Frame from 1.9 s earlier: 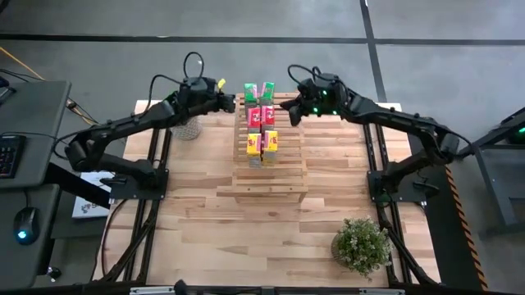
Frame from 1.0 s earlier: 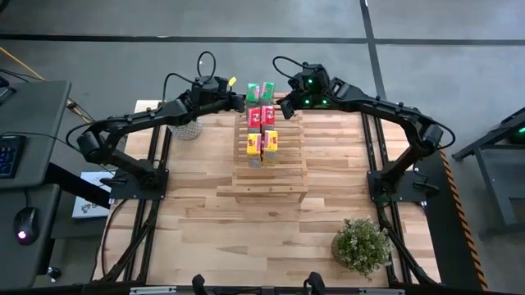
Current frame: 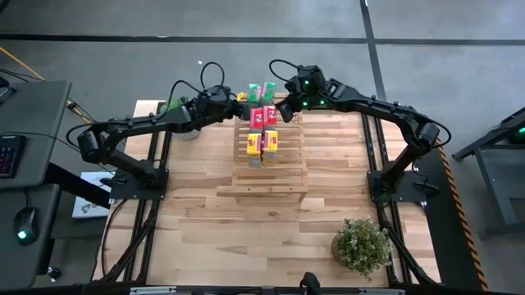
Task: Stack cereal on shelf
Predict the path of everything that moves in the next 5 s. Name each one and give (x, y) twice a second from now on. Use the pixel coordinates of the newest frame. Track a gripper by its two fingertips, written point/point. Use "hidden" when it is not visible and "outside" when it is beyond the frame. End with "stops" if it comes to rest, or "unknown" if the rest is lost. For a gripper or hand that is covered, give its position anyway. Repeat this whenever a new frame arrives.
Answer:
robot's left gripper: (247, 103)/(247, 103) (245, 100)/(245, 100) (246, 101)/(246, 101) (247, 105)/(247, 105) (246, 100)/(246, 100) (249, 99)/(249, 99) (250, 100)/(250, 100) (249, 99)/(249, 99) (238, 96)/(238, 96) (231, 144)/(231, 144) (216, 151)/(216, 151)
robot's right gripper: (274, 107)/(274, 107) (275, 107)/(275, 107) (274, 108)/(274, 108) (276, 109)/(276, 109) (278, 105)/(278, 105) (274, 94)/(274, 94) (275, 95)/(275, 95) (276, 99)/(276, 99) (297, 99)/(297, 99) (317, 108)/(317, 108) (323, 110)/(323, 110)

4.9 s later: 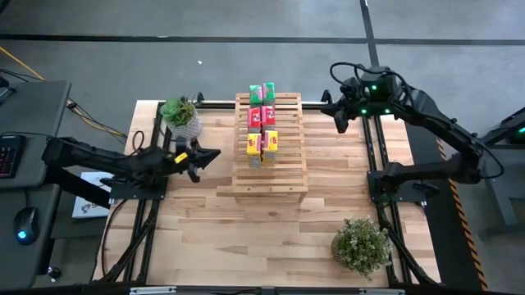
robot's left gripper: (221, 152)/(221, 152) (209, 158)/(209, 158) (209, 161)/(209, 161) (209, 161)/(209, 161) (209, 162)/(209, 162) (209, 162)/(209, 162) (209, 162)/(209, 162) (207, 161)/(207, 161) (206, 160)/(206, 160) (207, 169)/(207, 169) (207, 169)/(207, 169)
robot's right gripper: (321, 111)/(321, 111) (338, 118)/(338, 118) (345, 148)/(345, 148) (337, 161)/(337, 161) (330, 156)/(330, 156) (328, 162)/(328, 162) stops

